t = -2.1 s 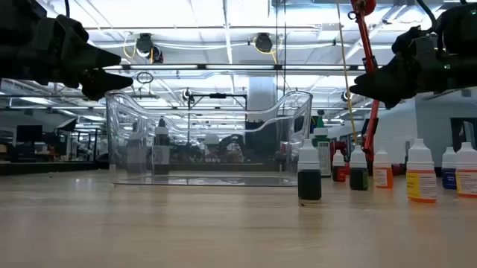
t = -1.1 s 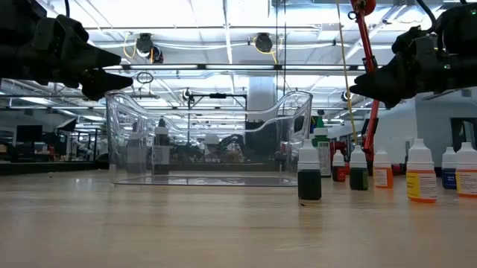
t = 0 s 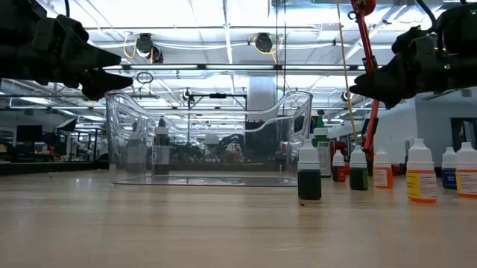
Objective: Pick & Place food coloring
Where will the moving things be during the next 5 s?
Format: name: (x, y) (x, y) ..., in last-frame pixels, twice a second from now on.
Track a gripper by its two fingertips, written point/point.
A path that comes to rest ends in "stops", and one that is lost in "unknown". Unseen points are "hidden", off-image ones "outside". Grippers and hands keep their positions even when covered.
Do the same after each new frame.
robot's right gripper: (355, 87)/(353, 93) (355, 87)/(353, 93) (355, 87)/(353, 93) (355, 87)/(353, 93) (354, 84)/(352, 91) (353, 70)/(351, 84) (361, 28)/(359, 48) (374, 85)/(382, 89) (376, 138)/(384, 136) (370, 158)/(378, 157) (372, 162)/(380, 160)

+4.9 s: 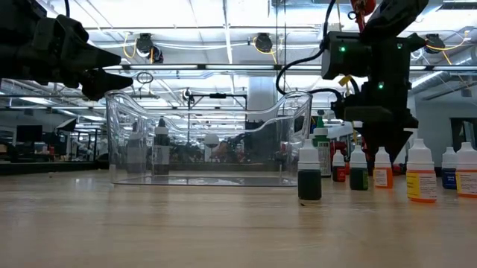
yellow food coloring bottle: hidden hidden hidden (306, 41) (228, 9) (219, 87) (231, 139) (242, 153) (249, 163) stops
robot's right gripper: (373, 162)/(381, 160) (370, 161)/(377, 160) (375, 159)/(377, 159) (316, 63)/(317, 66) (218, 1)/(220, 4) (208, 95)/(209, 96) (251, 167)/(251, 166) (248, 167)/(249, 165) (283, 94)/(287, 99) (402, 37)/(408, 42) outside

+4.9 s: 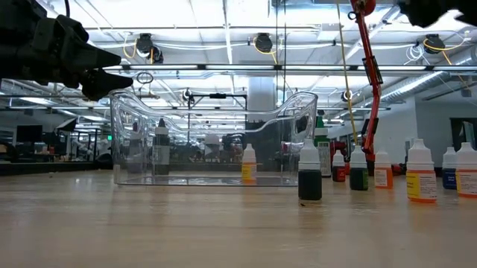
dark purple food coloring bottle: hidden hidden hidden hidden hidden hidden (294, 12) (233, 28) (233, 78) (243, 117) (248, 144)
robot's right gripper: outside outside outside outside outside outside (285, 11)/(287, 15) (235, 35)/(232, 39) (235, 86)/(230, 85) (262, 131)/(256, 130) (254, 145)/(249, 144)

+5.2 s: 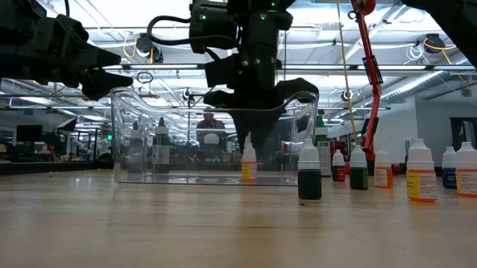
dark purple food coloring bottle: (248, 151) (248, 151) (242, 168) (243, 171) (245, 172) stops
robot's right gripper: (253, 155)/(248, 154) (255, 158)/(246, 156) (247, 137)/(235, 132) (257, 42)/(258, 43) (379, 70)/(381, 71) (351, 137)/(356, 136) (331, 145)/(336, 146) (330, 144)/(335, 145) (329, 141)/(334, 143) (332, 152)/(336, 152) (330, 158)/(335, 157)

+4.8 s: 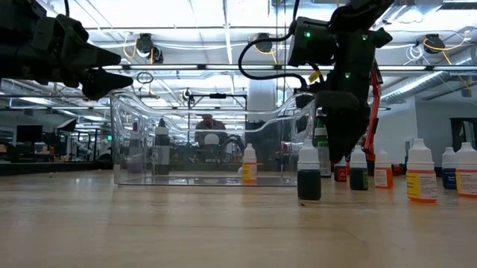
red food coloring bottle: (340, 167) (340, 167) (340, 167) (340, 167) (340, 167) (340, 167) (337, 157) (332, 142) (300, 85) (227, 39) (198, 93)
robot's right gripper: (331, 157)/(335, 157) (332, 158)/(336, 158) (332, 158)/(336, 158) (333, 158)/(337, 158) (334, 158)/(338, 158) (335, 166)/(339, 166) (334, 166)/(338, 166) (330, 163)/(331, 162) (294, 84)/(295, 84) (224, 32)/(225, 34) (190, 110)/(191, 111)

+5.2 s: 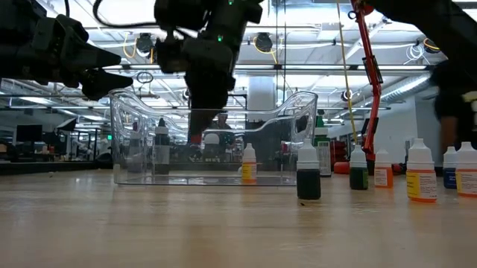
red food coloring bottle: (198, 130) (212, 152) (213, 160) (210, 162) stops
robot's right gripper: (199, 136)/(200, 137) (217, 161)/(218, 162) (215, 164)/(217, 165) (210, 125)/(214, 130) (316, 40)/(321, 48) (430, 68)/(434, 69) (441, 134)/(448, 135) (440, 148)/(446, 149) (444, 159)/(449, 159) (446, 159)/(452, 159) (449, 159)/(453, 159)

